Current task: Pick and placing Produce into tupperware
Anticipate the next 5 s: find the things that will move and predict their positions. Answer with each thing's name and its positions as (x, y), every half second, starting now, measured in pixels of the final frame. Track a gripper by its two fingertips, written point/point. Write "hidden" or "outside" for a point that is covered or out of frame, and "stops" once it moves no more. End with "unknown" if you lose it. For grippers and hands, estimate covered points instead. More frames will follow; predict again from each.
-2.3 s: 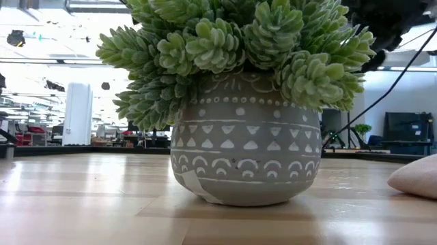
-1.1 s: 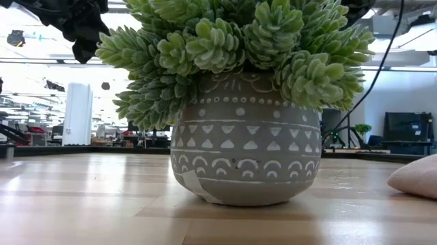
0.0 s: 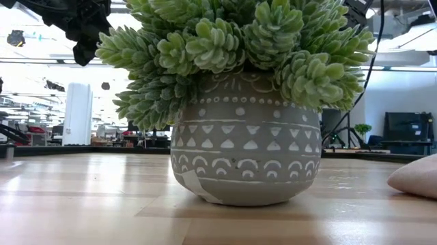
robot's left gripper: (126, 58)/(127, 48) (126, 58)/(127, 49) (126, 58)/(127, 50) (127, 59)/(128, 51) (127, 59)/(129, 52) (127, 60)/(130, 52) (126, 60)/(130, 52) (126, 60)/(130, 52) (124, 64)/(127, 57) stops
robot's right gripper: (236, 163)/(233, 166) (233, 162)/(233, 163) (228, 128)/(228, 128) (242, 83)/(242, 83) (248, 90)/(248, 90) (235, 111)/(236, 111) (228, 121)/(229, 121) (226, 117)/(228, 119) (222, 104)/(226, 109) (224, 34)/(226, 40) (247, 11)/(248, 18)

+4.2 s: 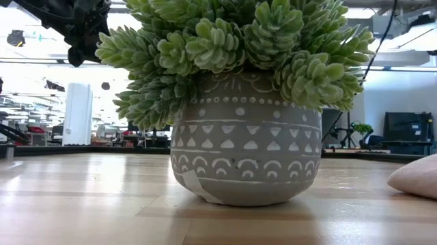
robot's left gripper: (123, 65)/(126, 58) (123, 65)/(126, 57) (123, 64)/(127, 57) (123, 64)/(127, 58) (123, 64)/(127, 58) (125, 61)/(129, 55) (126, 60)/(130, 54) (126, 60)/(130, 54) (126, 60)/(130, 54) (126, 60)/(130, 54) (135, 45)/(135, 37)
robot's right gripper: (218, 76)/(221, 81) (236, 27)/(238, 34) (250, 2)/(252, 9) (265, 10)/(266, 17) (285, 11)/(287, 18) (307, 10)/(308, 18) (329, 24)/(330, 32) (338, 41)/(339, 49) (341, 29)/(340, 37) (334, 46)/(334, 53) (334, 65)/(332, 71)

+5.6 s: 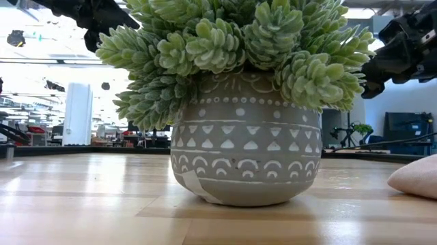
robot's left gripper: (137, 38)/(138, 28) (141, 24)/(141, 12) outside outside outside outside outside outside outside outside (111, 19)/(103, 10)

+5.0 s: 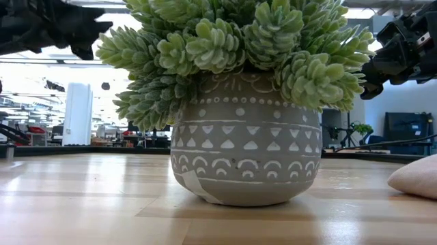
robot's left gripper: (111, 19)/(103, 10) (115, 47)/(108, 40) (113, 55)/(104, 49) stops

